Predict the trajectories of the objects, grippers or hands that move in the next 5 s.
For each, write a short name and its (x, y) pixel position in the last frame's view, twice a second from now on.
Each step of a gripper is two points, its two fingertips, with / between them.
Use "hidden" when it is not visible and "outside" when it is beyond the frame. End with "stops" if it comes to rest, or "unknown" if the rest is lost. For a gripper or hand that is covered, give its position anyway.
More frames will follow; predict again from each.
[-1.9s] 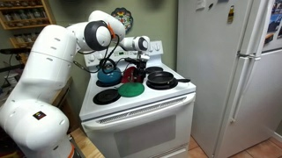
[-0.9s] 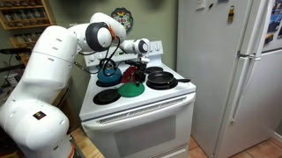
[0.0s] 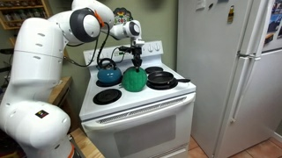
round green pot holder: (134, 79) (134, 78) (137, 74) (140, 71) (142, 68) (145, 68) (149, 67) (156, 67) (162, 70) (163, 72) (161, 74)
gripper: (138, 72)/(139, 72) (138, 70)/(138, 70) (141, 66)/(141, 66) (143, 64)/(143, 64) (145, 60)/(145, 60) (147, 59)/(147, 59) (150, 58)/(150, 58) (156, 58)/(156, 58) (160, 62)/(160, 62) (161, 63)/(160, 64) (160, 63)/(157, 66)

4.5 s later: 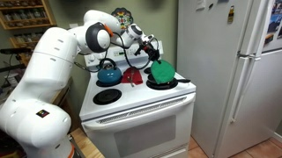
round green pot holder: (163, 72) (161, 74) (160, 76) (159, 78) stops
gripper: (161, 63)/(160, 63) (160, 63)/(157, 66) (158, 63)/(152, 68) (152, 67)/(145, 71) (151, 68)/(144, 69) (151, 75)/(149, 75) (152, 75)/(152, 75) (154, 77)/(154, 77) (156, 78)/(156, 78) (158, 78)/(158, 78) (161, 77)/(161, 77)

